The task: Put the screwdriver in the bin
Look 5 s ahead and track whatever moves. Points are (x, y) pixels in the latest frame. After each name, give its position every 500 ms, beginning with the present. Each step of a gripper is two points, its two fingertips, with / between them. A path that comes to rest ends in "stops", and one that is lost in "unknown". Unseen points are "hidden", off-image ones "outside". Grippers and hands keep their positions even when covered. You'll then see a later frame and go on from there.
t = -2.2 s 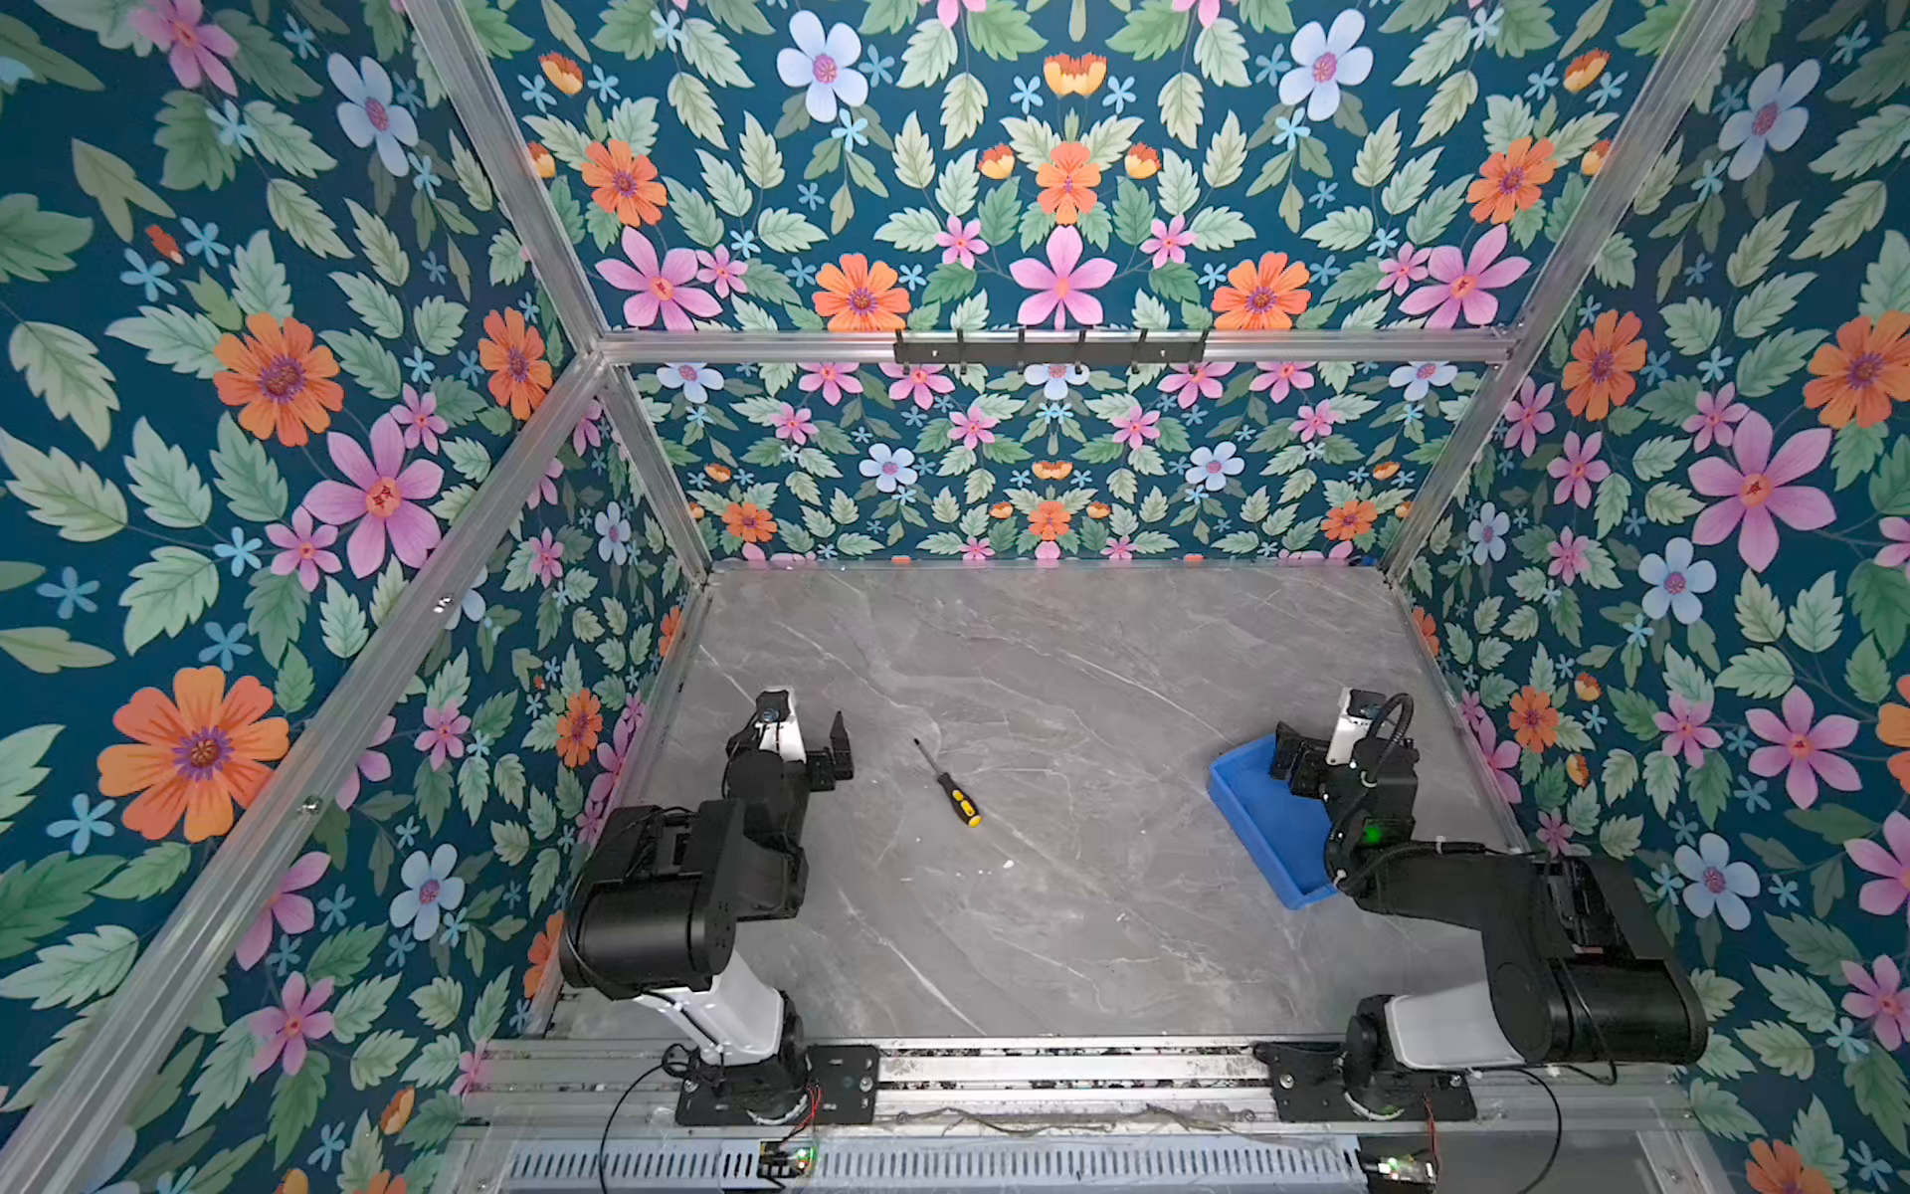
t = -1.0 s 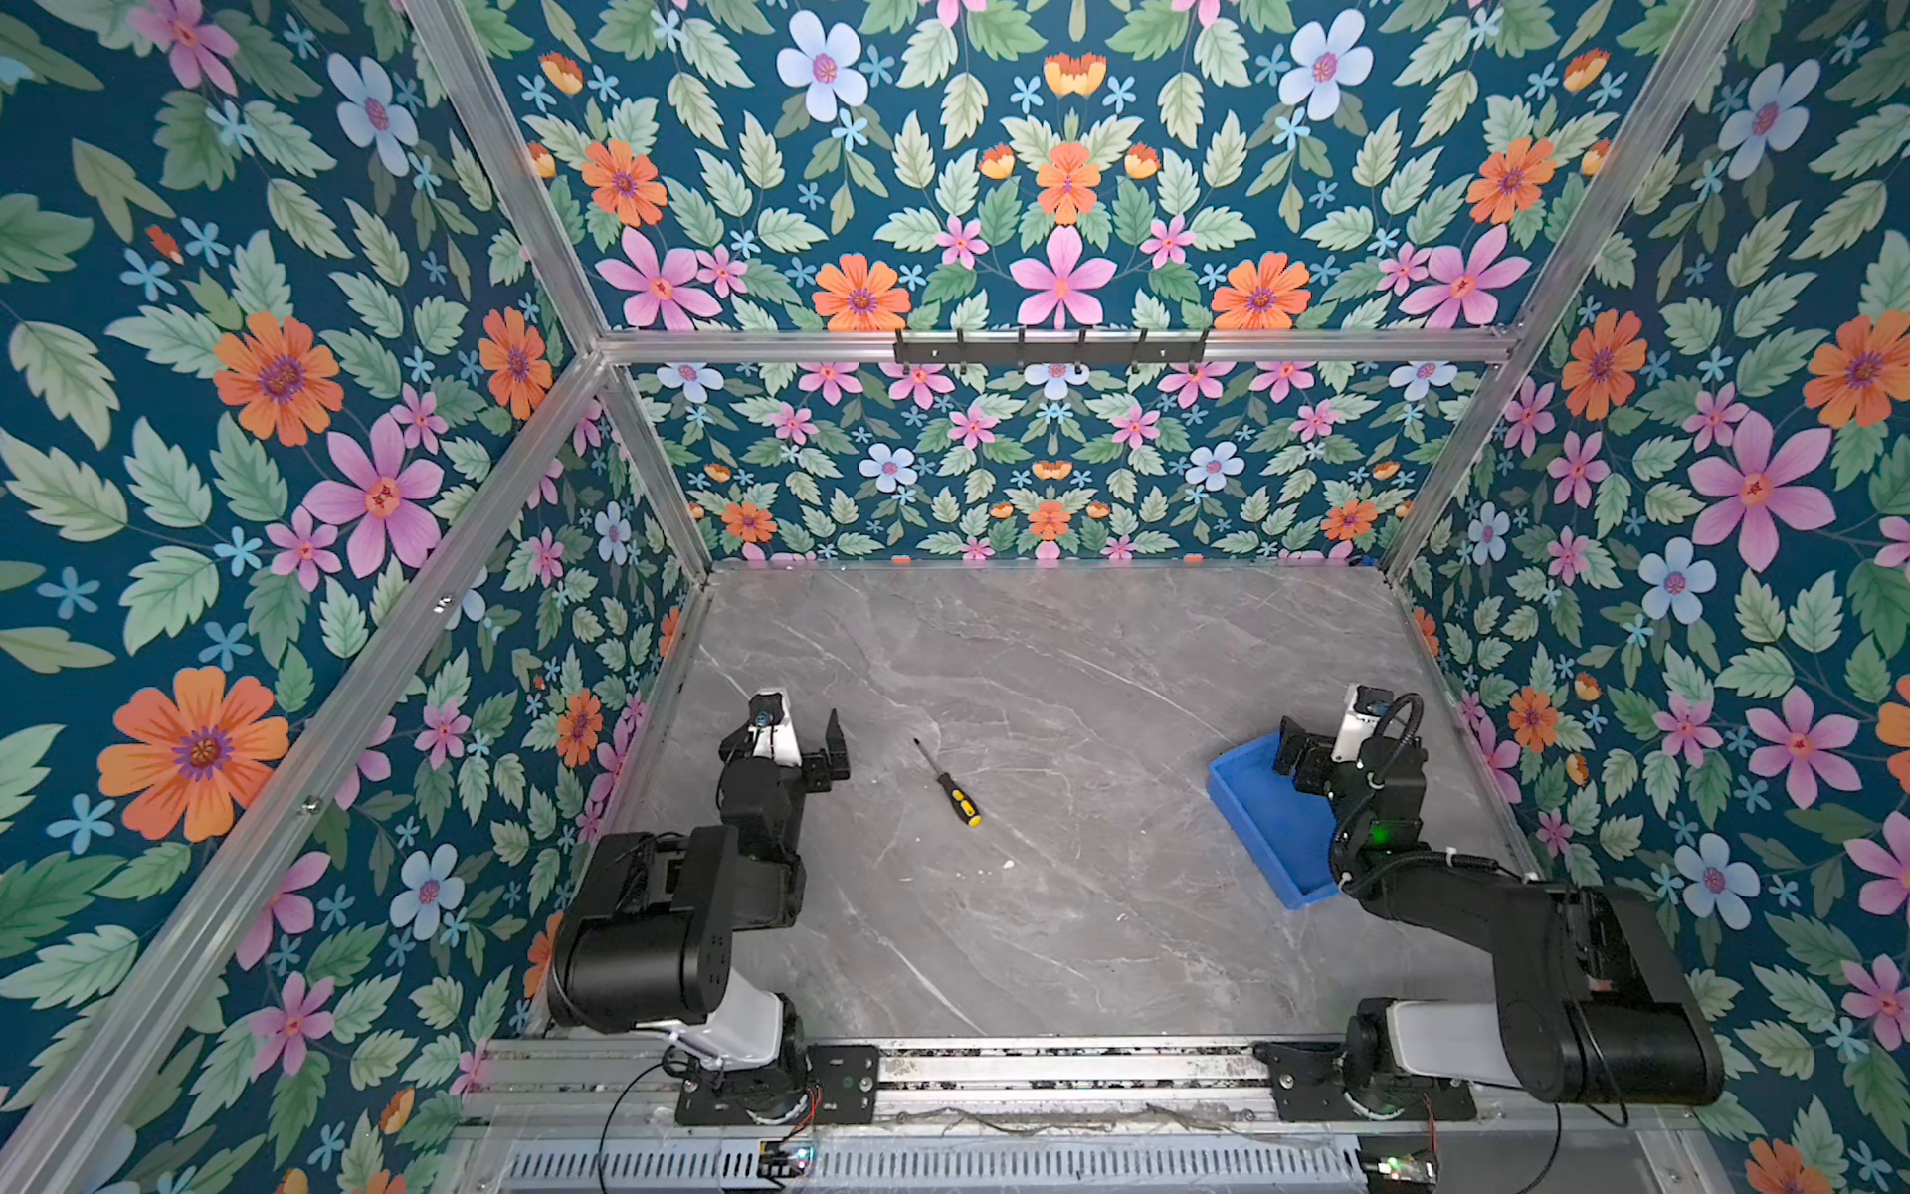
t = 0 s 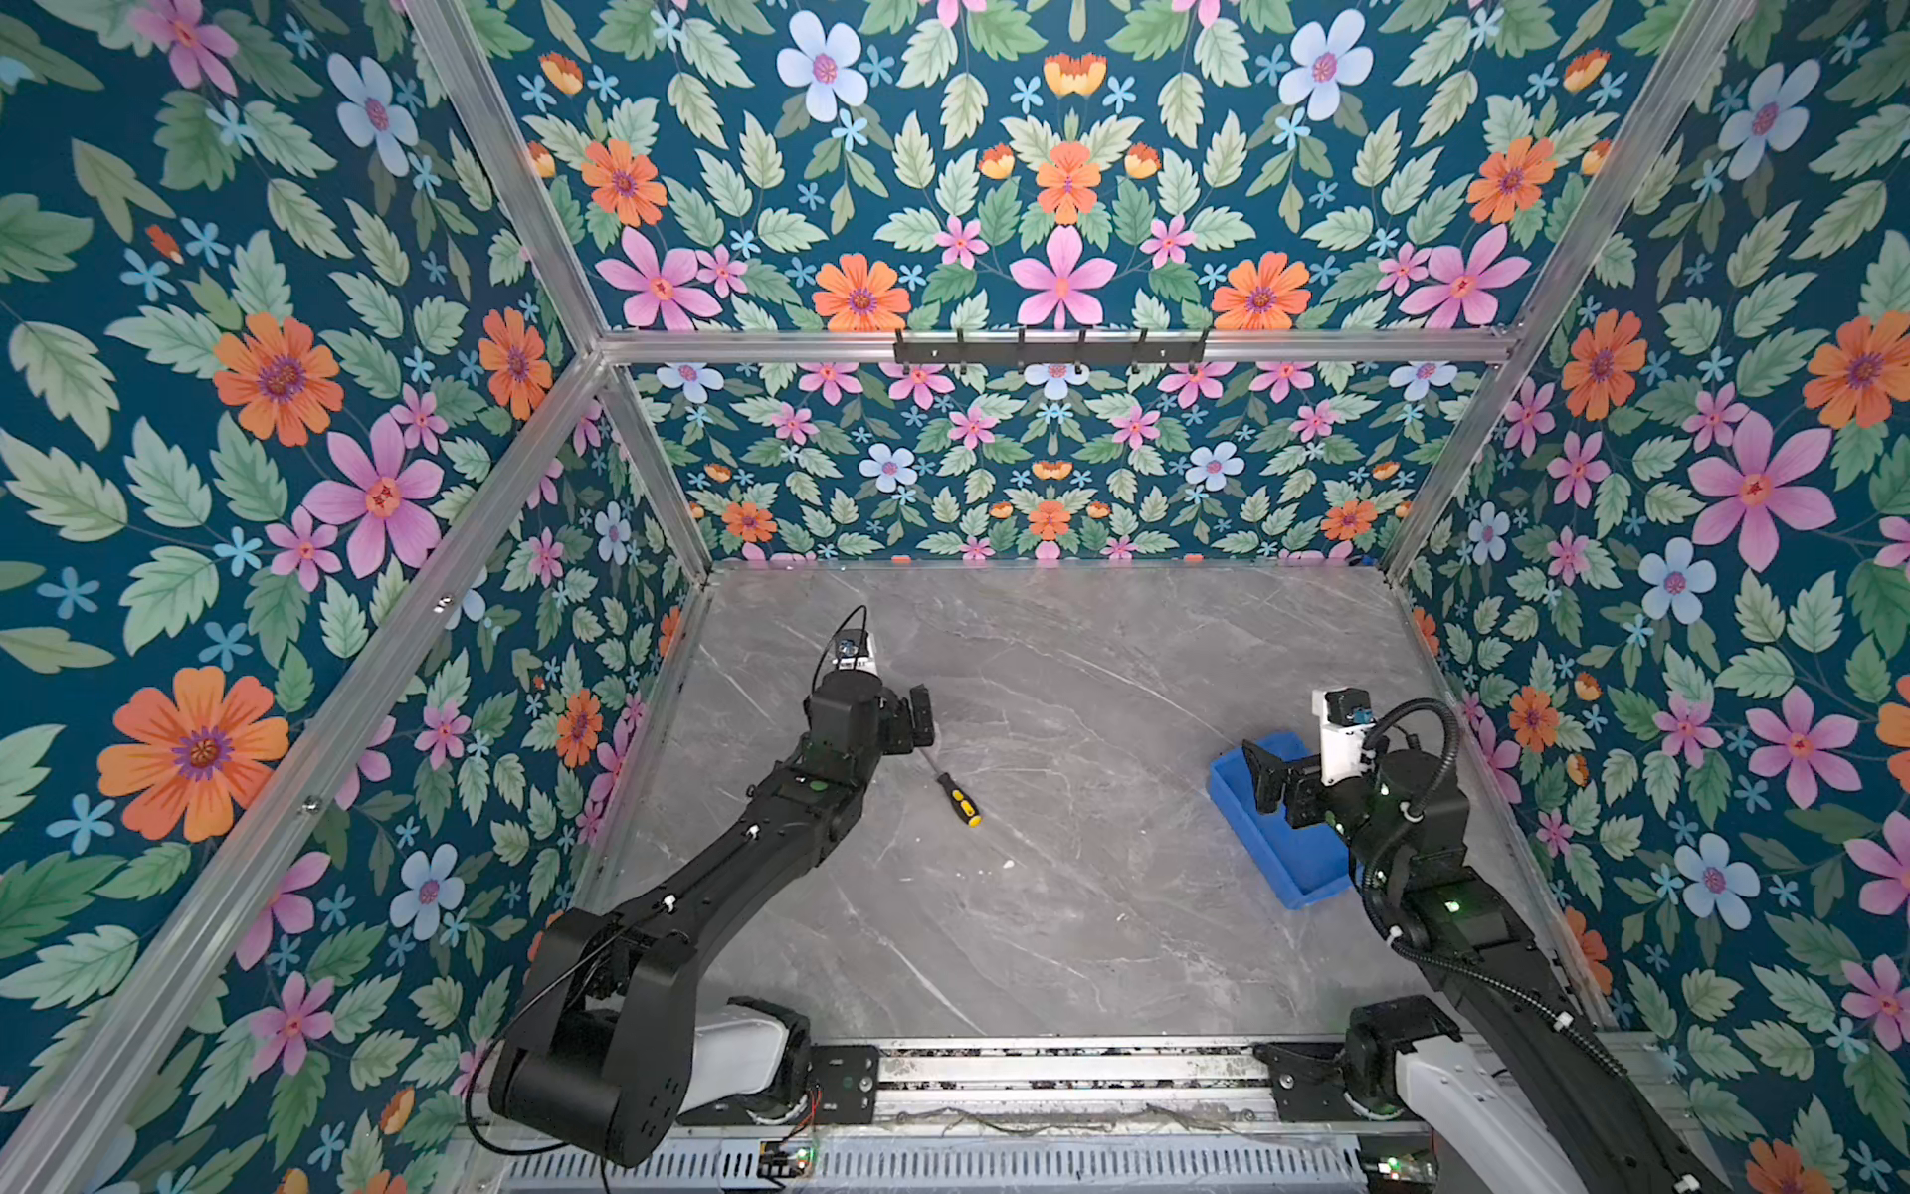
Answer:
black and yellow screwdriver: (949, 785) (949, 785) (949, 785) (949, 785) (949, 785) (949, 785) (954, 766) (968, 735) (1018, 678) (1080, 672) (1143, 666)
robot's left gripper: (847, 696)/(921, 691) (858, 719)/(928, 702) (877, 739)/(939, 714) (906, 788)/(954, 754) (926, 793)/(953, 772) (942, 793)/(952, 787) (944, 786)/(951, 782) (954, 731)/(962, 726) (1016, 667)/(1022, 663) (1089, 650)/(1094, 650) (1144, 650)/(1146, 653)
robot's right gripper: (1245, 744)/(1321, 727) (1167, 776)/(1234, 736) (1110, 784)/(1170, 729) (1106, 785)/(1164, 729) (1110, 785)/(1169, 730) (1111, 788)/(1171, 735) (1112, 782)/(1172, 729) (1100, 774)/(1157, 716) (1141, 737)/(1203, 694) (1158, 697)/(1205, 681) (1158, 686)/(1181, 682)

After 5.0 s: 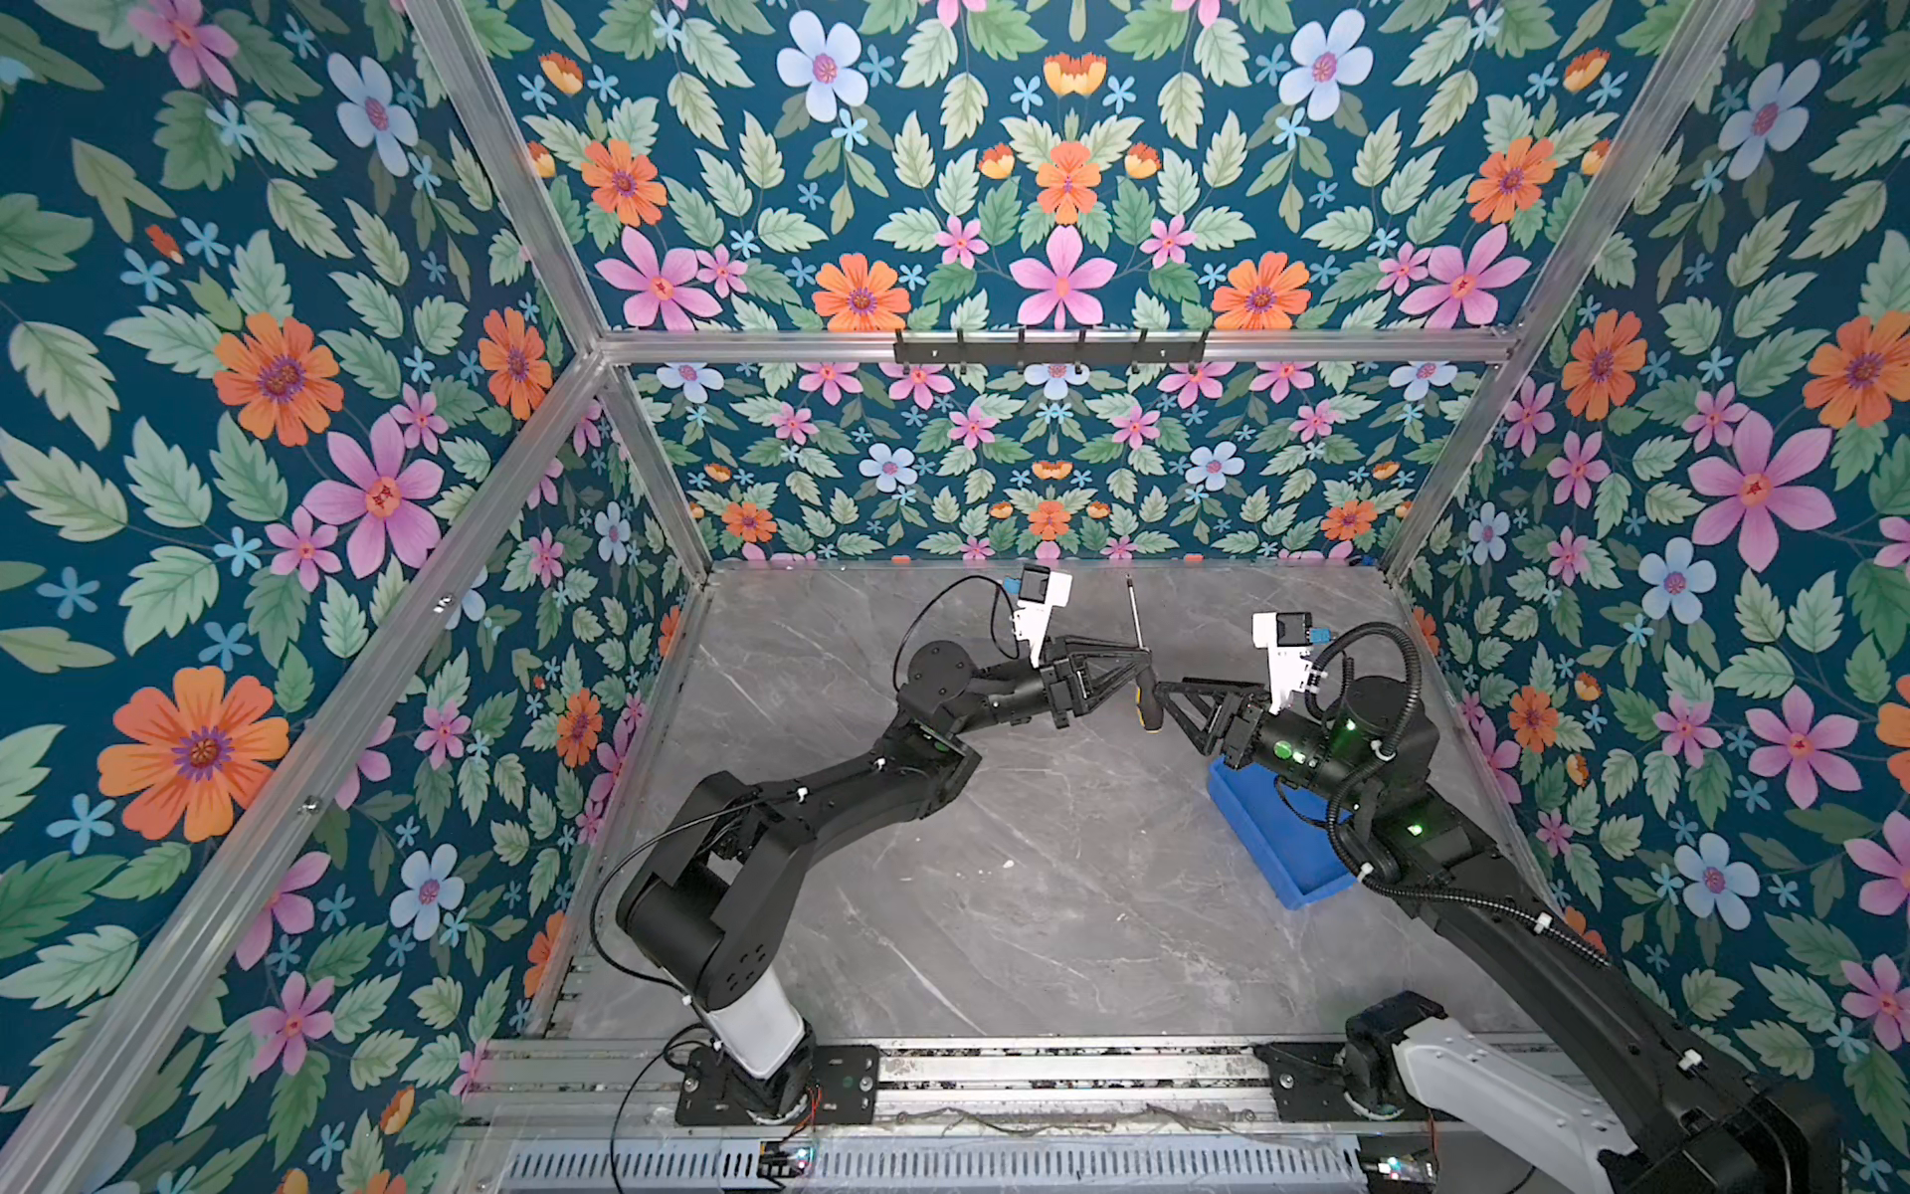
black and yellow screwdriver: (1143, 666) (1152, 673) (1152, 678) (1191, 696) (1238, 735) (1278, 798) (1285, 828) stops
robot's left gripper: (1144, 650)/(1146, 653) (1158, 658)/(1159, 662) (1156, 659)/(1159, 665) (1126, 627)/(1155, 664) (1096, 649)/(1143, 715) (1119, 700)/(1156, 779) (1122, 723)/(1154, 804) (1118, 733)/(1149, 814) (1093, 715)/(1135, 792) (1020, 675)/(1080, 734) (823, 690)/(900, 704)
robot's right gripper: (1158, 686)/(1182, 682) (1147, 689)/(1151, 686) (1148, 690)/(1152, 687) (1170, 701)/(1176, 698) (1241, 751)/(1251, 746) (1289, 834)/(1297, 825) (1292, 857)/(1299, 848) (1294, 837)/(1302, 829) (1277, 816)/(1318, 777) (1255, 764)/(1317, 731) (1279, 739)/(1347, 739)

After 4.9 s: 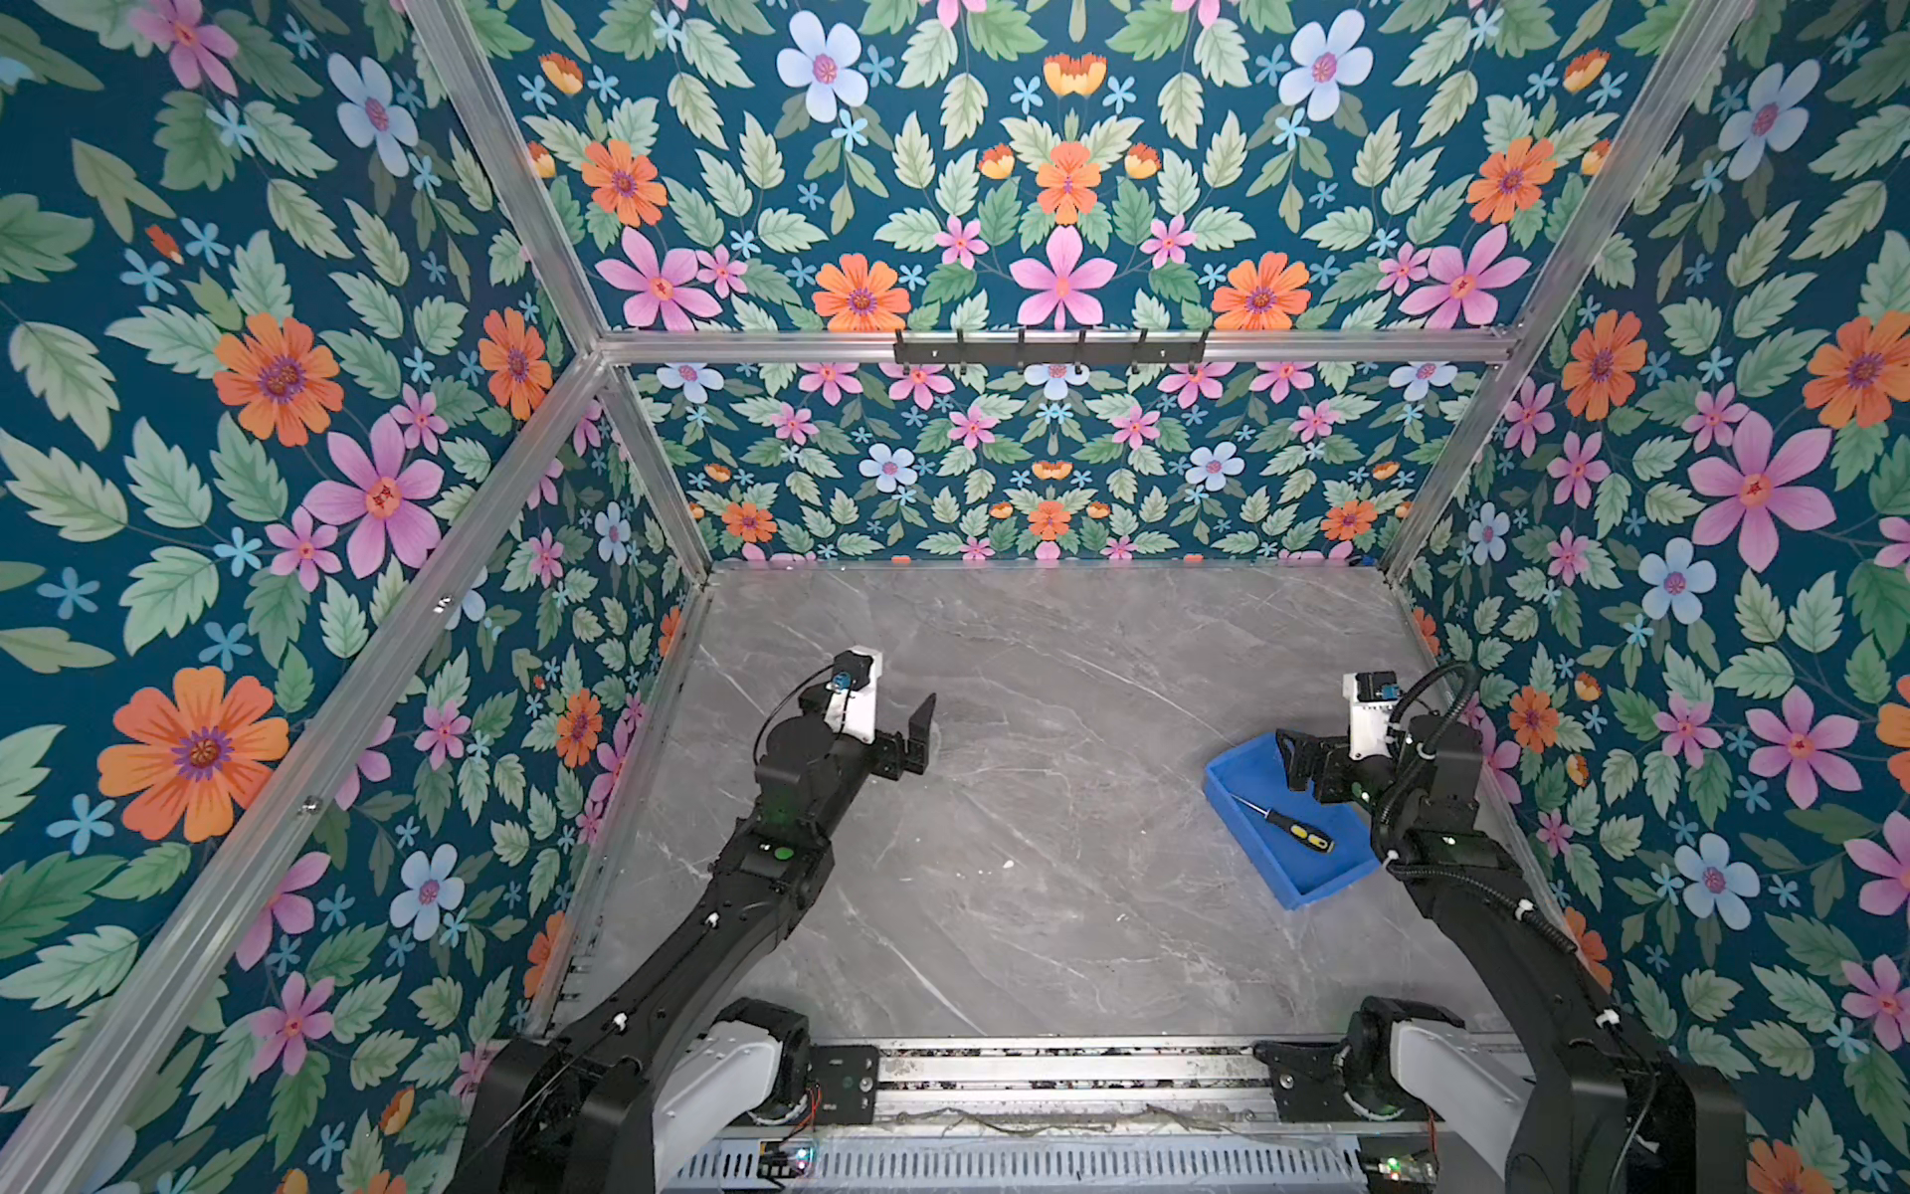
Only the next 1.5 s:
robot's left gripper: (856, 676)/(931, 697) (749, 736)/(827, 730) stops

